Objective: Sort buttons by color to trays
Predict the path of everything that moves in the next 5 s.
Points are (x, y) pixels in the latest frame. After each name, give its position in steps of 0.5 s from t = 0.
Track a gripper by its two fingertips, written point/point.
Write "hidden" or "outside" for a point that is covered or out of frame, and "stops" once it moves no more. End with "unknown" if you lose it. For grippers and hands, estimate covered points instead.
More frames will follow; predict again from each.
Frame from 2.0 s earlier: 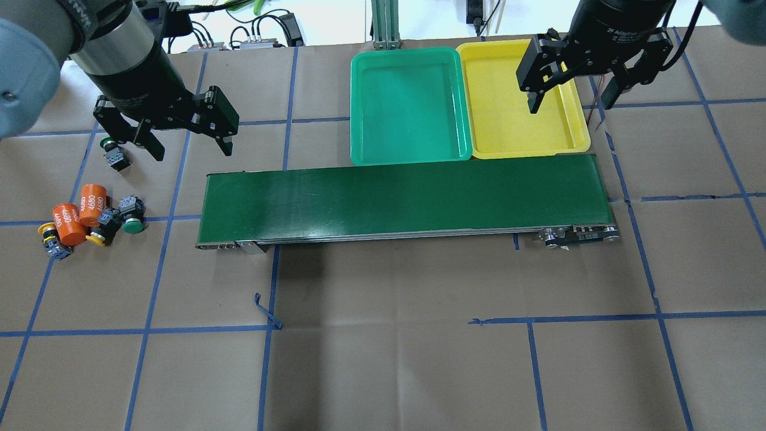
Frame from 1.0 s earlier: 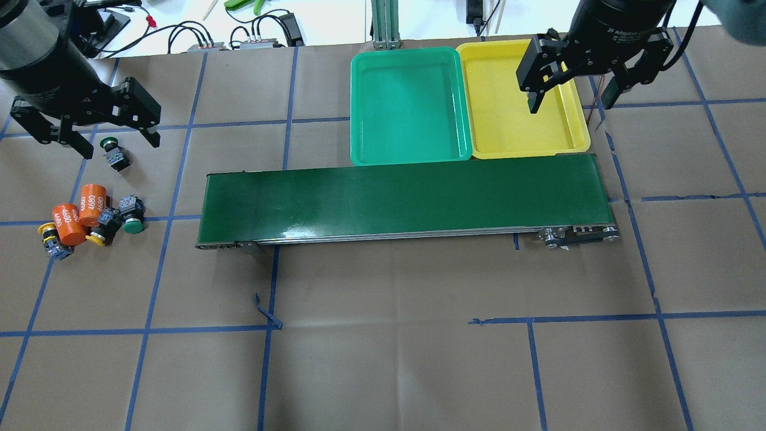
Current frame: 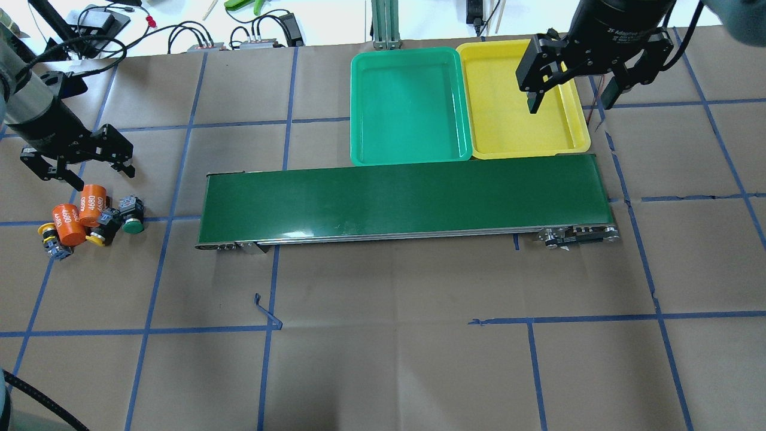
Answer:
green push button: (132, 213) (132, 213) (132, 213) (132, 213) (132, 213) (132, 213) (135, 213) (136, 211) (135, 197) (157, 182) (196, 172)
robot's left gripper: (84, 185)/(131, 172) (101, 210)/(141, 199) (101, 217)/(142, 209) (110, 216)/(150, 207) (115, 217)/(155, 206) (120, 224)/(155, 214) (128, 228)/(154, 221) (128, 222)/(148, 216) (129, 201)/(145, 197) (156, 178)/(173, 180) (197, 175)/(208, 185)
robot's right gripper: (533, 108)/(600, 105) (533, 108)/(599, 105) (533, 108)/(599, 105) (533, 108)/(600, 105) (533, 108)/(599, 105) (533, 107)/(599, 105) (532, 107)/(598, 104) (532, 107)/(598, 104) (532, 107)/(598, 104) (533, 109)/(598, 103) (535, 132)/(579, 102)

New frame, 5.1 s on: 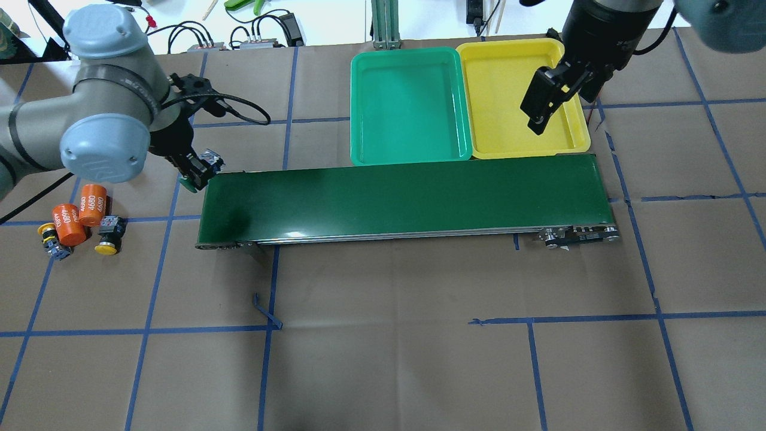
green push button: (201, 171) (258, 178) (286, 188) (289, 198) (312, 199) (336, 197) (364, 196) (388, 195) (412, 194) (428, 184) (452, 165)
yellow push button: (110, 235) (110, 235) (110, 235) (110, 235) (110, 235) (110, 235) (110, 235) (110, 235) (111, 234) (131, 217) (165, 190)
robot's left gripper: (205, 176)/(214, 186) (259, 182)/(261, 196) (278, 180)/(277, 198) (243, 163)/(244, 202) (153, 155)/(170, 192) (86, 184)/(126, 201) (81, 221)/(126, 220) (88, 240)/(131, 236) (102, 241)/(124, 239) (103, 226)/(118, 228) (152, 191)/(164, 199)
robot's right gripper: (536, 137)/(575, 104) (541, 167)/(549, 123) (539, 178)/(534, 133) (531, 177)/(527, 132) (511, 188)/(506, 142) (478, 179)/(475, 135) (423, 187)/(418, 144) (409, 197)/(405, 157) (421, 209)/(416, 170) (441, 201)/(437, 171) (460, 176)/(458, 158)

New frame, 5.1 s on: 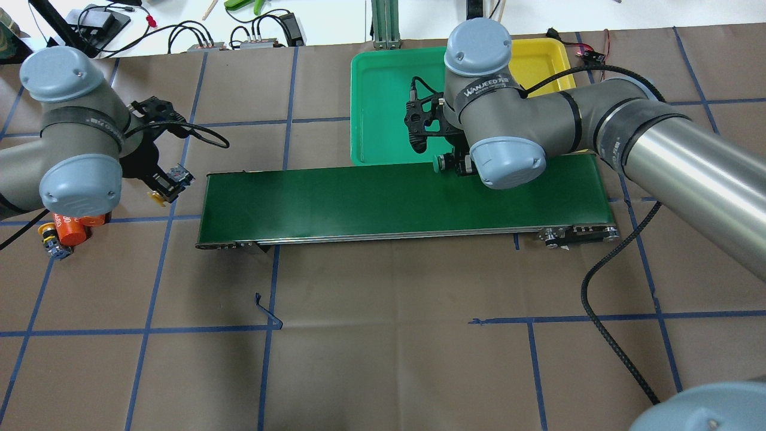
green push button: (455, 163) (439, 134) (424, 105) (417, 115) (410, 126) hidden hidden hidden hidden (409, 127) (409, 127)
yellow push button: (170, 187) (211, 190) (253, 194) (278, 199) (303, 203) (329, 202) (356, 201) (379, 200) (399, 200) (429, 196) (449, 185)
robot's left gripper: (162, 189)/(173, 198) (229, 188)/(233, 201) (245, 192)/(247, 208) (202, 167)/(214, 205) (131, 175)/(148, 208) (79, 194)/(112, 212) (64, 188)/(104, 192) (74, 194)/(112, 197) (80, 202)/(116, 204) (82, 210)/(112, 211) (88, 202)/(108, 205)
robot's right gripper: (460, 170)/(458, 152) (451, 117)/(449, 99) (425, 114)/(423, 97) (424, 127)/(421, 90) (445, 129)/(441, 89) (455, 151)/(449, 110) (407, 179)/(408, 138) (386, 197)/(385, 158) (407, 207)/(400, 169) (437, 203)/(432, 174) (458, 191)/(454, 174)

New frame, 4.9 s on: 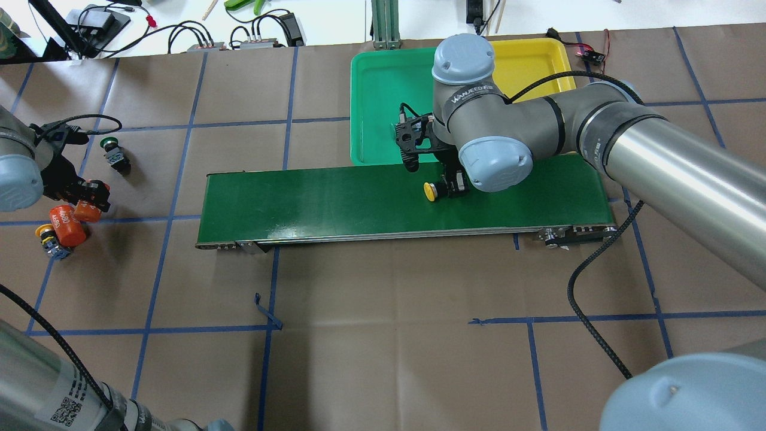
yellow push button: (445, 188) (464, 174) (531, 108) (530, 115) (523, 131) stops
orange cylinder: (91, 201) (102, 191) (181, 165) (227, 173) (262, 191) (285, 200) (309, 200) (334, 198) (359, 197) (382, 196) (398, 195)
robot's left gripper: (87, 205)/(107, 207) (120, 177)/(138, 185) (180, 160)/(189, 178) (236, 172)/(236, 192) (257, 186)/(255, 207) (245, 172)/(244, 210) (171, 166)/(175, 202) (123, 165)/(131, 199) (94, 158)/(123, 176) (72, 156)/(113, 159) (79, 148)/(120, 143)
robot's right gripper: (453, 194)/(449, 176) (498, 157)/(493, 139) (538, 112)/(534, 96) (530, 127)/(527, 109) (536, 123)/(529, 87) (523, 136)/(517, 96) (494, 179)/(491, 136) (461, 193)/(461, 150) (459, 189)/(460, 145) (480, 191)/(474, 144) (482, 189)/(472, 140)

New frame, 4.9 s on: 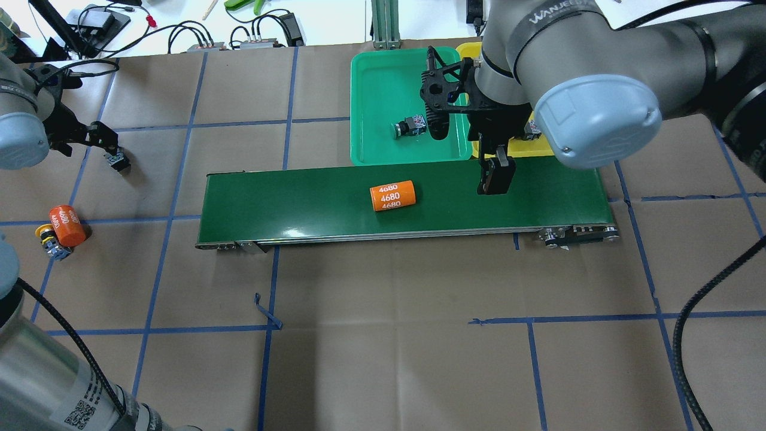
orange cylinder: (393, 195) (418, 194) (444, 193) (475, 192) (506, 189) (524, 188) (556, 187) (576, 186) (605, 183) (624, 187) (641, 192)
green push button: (115, 153) (115, 153) (115, 153) (113, 150) (124, 133) (158, 138) (247, 175) (290, 199) (308, 204) (333, 203) (359, 201)
robot's left gripper: (77, 148)/(118, 144) (86, 149)/(126, 143) (96, 153)/(131, 148) (103, 148)/(122, 146) (118, 129)/(136, 133) (179, 137)/(192, 150) (250, 165)/(253, 183) (293, 192)/(290, 211) (269, 170)/(265, 211) (176, 165)/(177, 205) (128, 179)/(118, 218)

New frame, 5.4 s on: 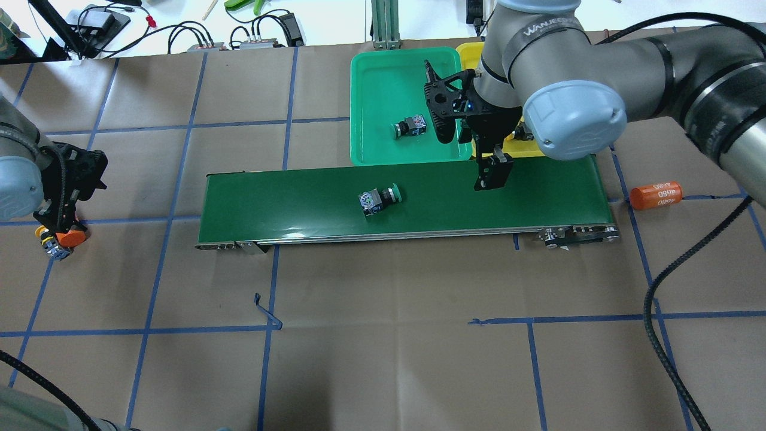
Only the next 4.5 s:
green push button: (379, 199) (399, 198) (428, 196) (455, 194) (479, 193) (500, 189) (521, 160) (511, 113) (459, 86) (408, 89)
orange cylinder: (68, 224) (68, 224) (68, 224) (70, 224) (72, 223) (75, 222) (80, 219) stops
robot's left gripper: (102, 188)/(83, 226) (86, 192)/(61, 227) (78, 203)/(52, 237) (85, 213)/(60, 246) (90, 216)/(65, 249) (95, 213)/(72, 245) (99, 215)/(84, 238) (104, 212)/(90, 237) stops
robot's right gripper: (479, 186)/(465, 143) (458, 187)/(451, 146) (424, 197)/(420, 158) (444, 206)/(436, 168) (482, 210)/(472, 173) (499, 202)/(491, 176) (527, 174)/(521, 157) (513, 117)/(508, 99) (445, 92)/(442, 75) (400, 96)/(397, 80)

